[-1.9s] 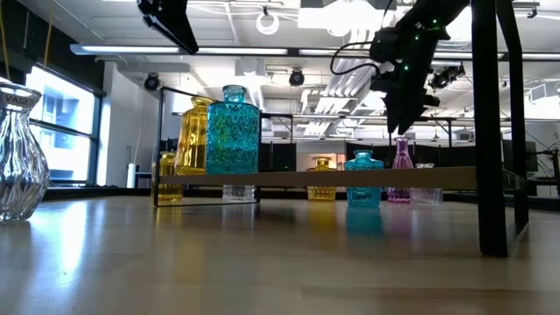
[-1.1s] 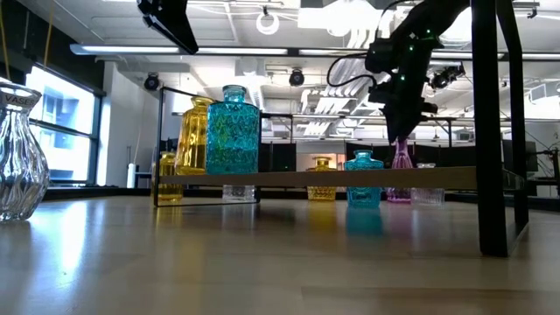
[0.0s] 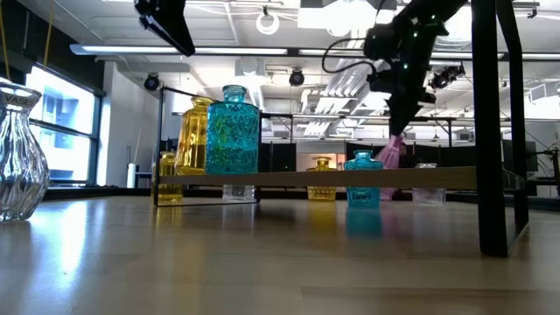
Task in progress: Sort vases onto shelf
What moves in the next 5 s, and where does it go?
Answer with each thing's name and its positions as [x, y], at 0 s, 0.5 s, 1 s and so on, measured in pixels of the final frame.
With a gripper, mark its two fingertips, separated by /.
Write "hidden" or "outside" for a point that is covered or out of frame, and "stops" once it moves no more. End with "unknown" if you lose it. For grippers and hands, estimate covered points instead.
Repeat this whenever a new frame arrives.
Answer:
pink glass vase: [388, 168] [390, 152] [397, 131] [393, 104] [366, 88] [346, 82] [348, 84] [345, 92] [325, 103] [312, 112] [305, 112]
robot's right gripper: [394, 134]/[394, 134] [399, 120]/[399, 120] [420, 98]/[420, 98] [422, 73]/[422, 73] [395, 50]/[395, 50] [362, 28]/[362, 28] [365, 43]/[365, 43] [365, 37]/[365, 37] [336, 49]/[336, 49] [318, 61]/[318, 61] [318, 53]/[318, 53]

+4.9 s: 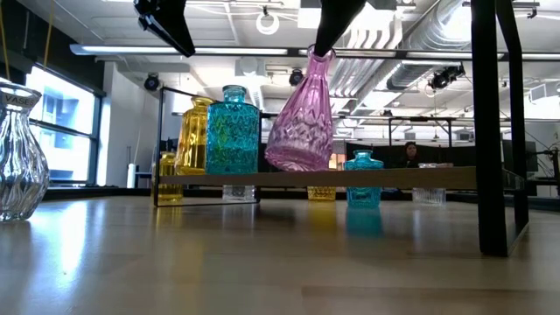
pink glass vase: [304, 112] [311, 110] [319, 109] [326, 107] [336, 111] [341, 114] [332, 113] stops
robot's left gripper: [192, 56]/[194, 54] [192, 56]/[194, 54] [191, 57]/[194, 54] [191, 57]/[194, 54] [191, 57]/[194, 54] [191, 57]/[194, 54] [191, 57]/[194, 54] [191, 56]/[194, 54] [191, 50]/[192, 48] [166, 21]/[166, 18] [139, 41]/[139, 38]
robot's right gripper: [320, 56]/[320, 56] [324, 55]/[324, 55] [328, 46]/[328, 46] [338, 51]/[338, 51] [346, 60]/[346, 60] [335, 59]/[333, 59] [323, 53]/[321, 54] [316, 18]/[316, 19] [341, 44]/[341, 44] [359, 11]/[359, 11] [437, 19]/[437, 19]

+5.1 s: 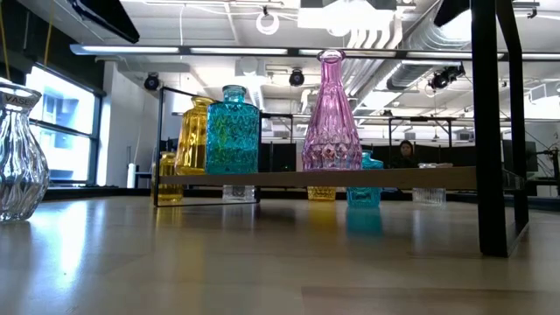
pink glass vase: [332, 113] [332, 113] [332, 113] [332, 113] [332, 113] [332, 113] [331, 112] [323, 110] [313, 109] [303, 107] [296, 106]
robot's left gripper: [139, 43]/[139, 40] [147, 36]/[148, 32] stops
robot's right gripper: [434, 27]/[434, 27] [380, 75]/[380, 75] [353, 80]/[353, 80] [349, 91]/[349, 91] [350, 93]/[350, 93] [346, 105]/[346, 105] [341, 99]/[341, 99] [338, 100]/[338, 100] [329, 112]/[329, 112] [324, 107]/[324, 107] [320, 107]/[320, 107]

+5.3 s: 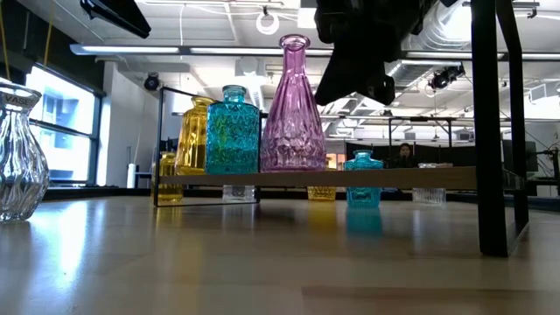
pink glass vase: [293, 106] [289, 106] [285, 105] stops
robot's left gripper: [149, 37]/[150, 33] [149, 37]/[150, 33] [149, 37]/[150, 33] [149, 37]/[151, 33] [150, 37]/[150, 33] [152, 36]/[153, 33] [181, 31]/[185, 30] [201, 64]/[205, 63] [217, 102]/[222, 100] [228, 99]/[233, 94] [252, 77]/[256, 72]
robot's right gripper: [316, 102]/[316, 102] [317, 100]/[317, 100] [314, 101]/[314, 101] [308, 107]/[308, 107] [316, 111]/[316, 111] [335, 58]/[335, 58] [326, 58]/[326, 58] [330, 74]/[330, 74] [334, 81]/[334, 81] [321, 49]/[321, 49] [317, 16]/[317, 16]

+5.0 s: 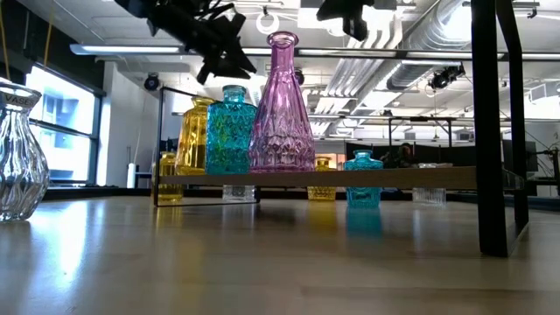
robot's left gripper: [252, 77]/[256, 72] [243, 82]/[247, 79] [218, 104]/[222, 100] [226, 113]/[227, 106] [217, 139]/[219, 136] [217, 146]/[215, 145] [225, 145]/[221, 146] [234, 141]/[231, 142] [239, 141]/[235, 143] [244, 148]/[241, 150] [245, 155]/[241, 157]
robot's right gripper: [317, 16]/[317, 16] [300, 8]/[300, 8] [295, 1]/[295, 1] outside outside outside stops

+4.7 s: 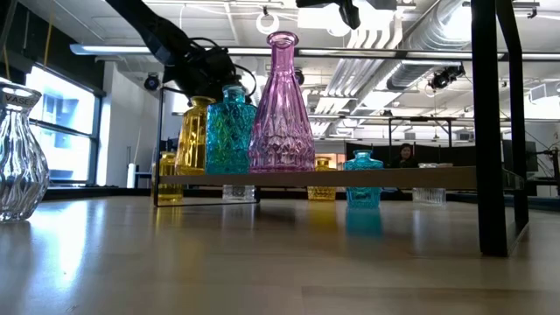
small clear glass vase: [239, 178] [240, 178] [242, 178] [240, 178] [235, 178] [230, 178] [228, 178] [224, 178] [216, 178] [209, 178] [193, 178]
robot's left gripper: [246, 147]/[242, 149] [247, 154]/[243, 156] [248, 160]/[245, 162] [243, 163]/[241, 164] [239, 166]/[235, 168] [235, 168]/[229, 170] [228, 170]/[226, 171] [225, 171]/[225, 171] [221, 172]/[221, 172] [210, 170]/[210, 170] [194, 165]/[193, 165]

